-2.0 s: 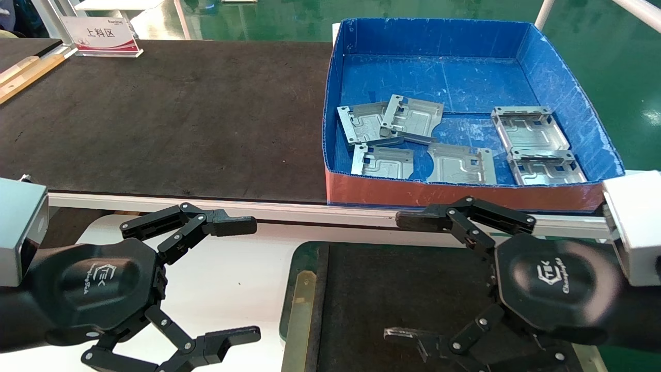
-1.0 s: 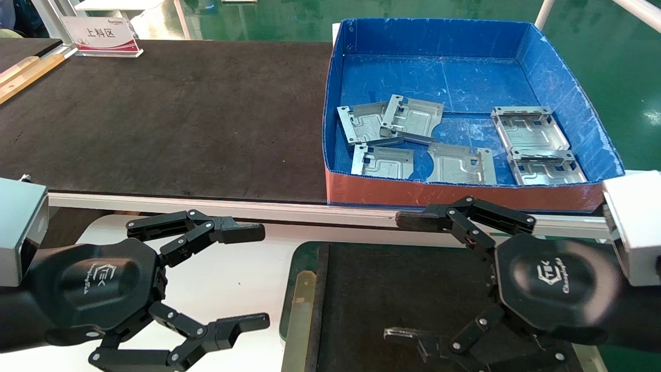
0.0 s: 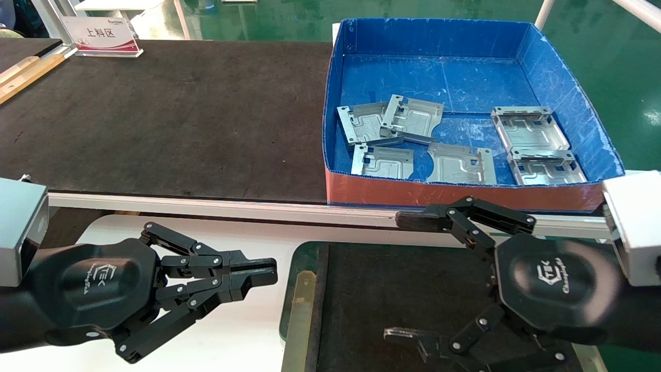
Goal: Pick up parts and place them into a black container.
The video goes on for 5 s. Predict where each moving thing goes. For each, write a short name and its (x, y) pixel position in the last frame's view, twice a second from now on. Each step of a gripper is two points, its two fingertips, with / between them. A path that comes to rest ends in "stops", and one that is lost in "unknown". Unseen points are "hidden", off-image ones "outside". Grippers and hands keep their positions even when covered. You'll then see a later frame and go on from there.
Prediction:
left gripper: (275, 266)/(277, 276) (275, 266)/(276, 275) (275, 264)/(276, 278) (273, 251)/(276, 293) (265, 234)/(270, 316) (258, 226)/(262, 329) stops
right gripper: (398, 220)/(385, 334) (398, 220)/(385, 334) (398, 220)/(385, 334) (399, 219)/(386, 333) (422, 171)/(399, 258) (470, 117)/(436, 157) (491, 101)/(459, 111) (492, 108)/(469, 104) (491, 120)/(477, 119) (493, 126)/(482, 126) (494, 128)/(485, 128)

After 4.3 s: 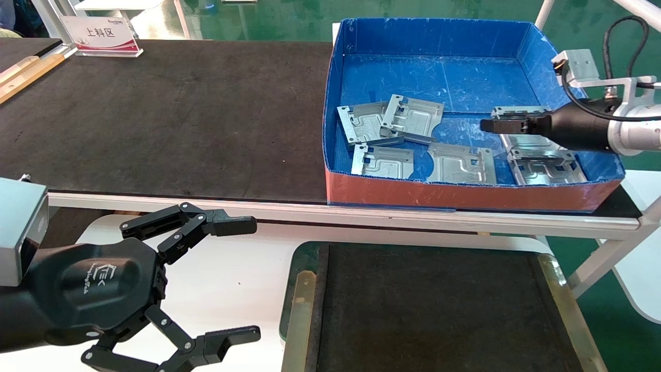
stamped metal plate: (530, 130) (527, 129) (524, 128) (521, 127) (520, 126) (507, 112) (490, 95) (474, 78) (433, 165) (385, 279) (376, 301)
right gripper: (493, 125)/(481, 125) (493, 127)/(484, 127) (494, 130)/(486, 129) (495, 132)/(489, 131) (496, 133)/(490, 132) (485, 121)/(480, 122) (472, 107)/(467, 110) (458, 92)/(454, 98) (421, 186)/(417, 192) (378, 308)/(375, 314) (369, 329)/(367, 334)

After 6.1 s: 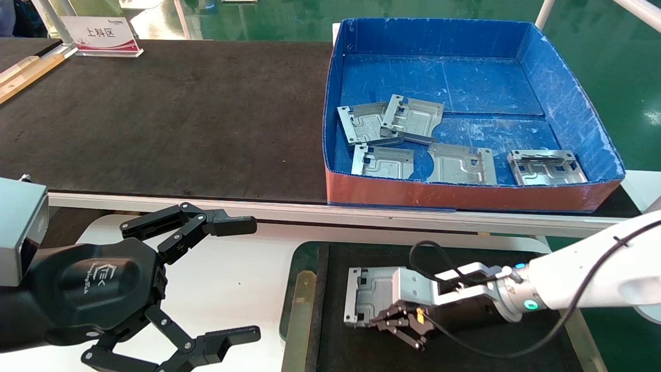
stamped metal plate: (375, 298) (364, 290) (356, 287) stops
right gripper: (369, 320)/(367, 324) (359, 311)/(357, 315) (352, 306)/(350, 311) (349, 303)/(347, 307) (347, 298)/(344, 312) (342, 291)/(345, 332) (333, 237)/(337, 308) (362, 205)/(366, 292) (358, 207)/(362, 296) (360, 209)/(357, 304) (372, 211)/(363, 312)

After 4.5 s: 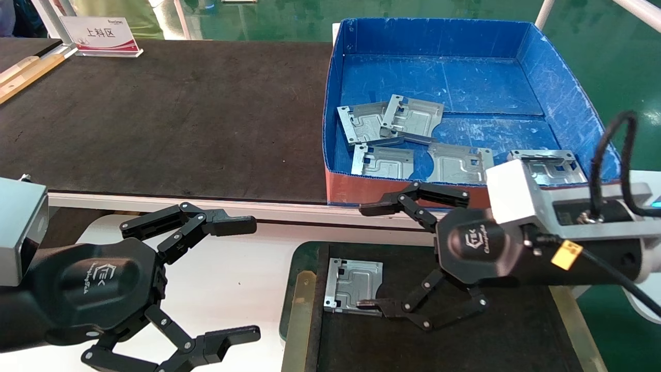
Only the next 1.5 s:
right gripper: (360, 209)/(357, 304) (372, 211)/(363, 312) (387, 217)/(375, 324) (397, 220)/(385, 334)

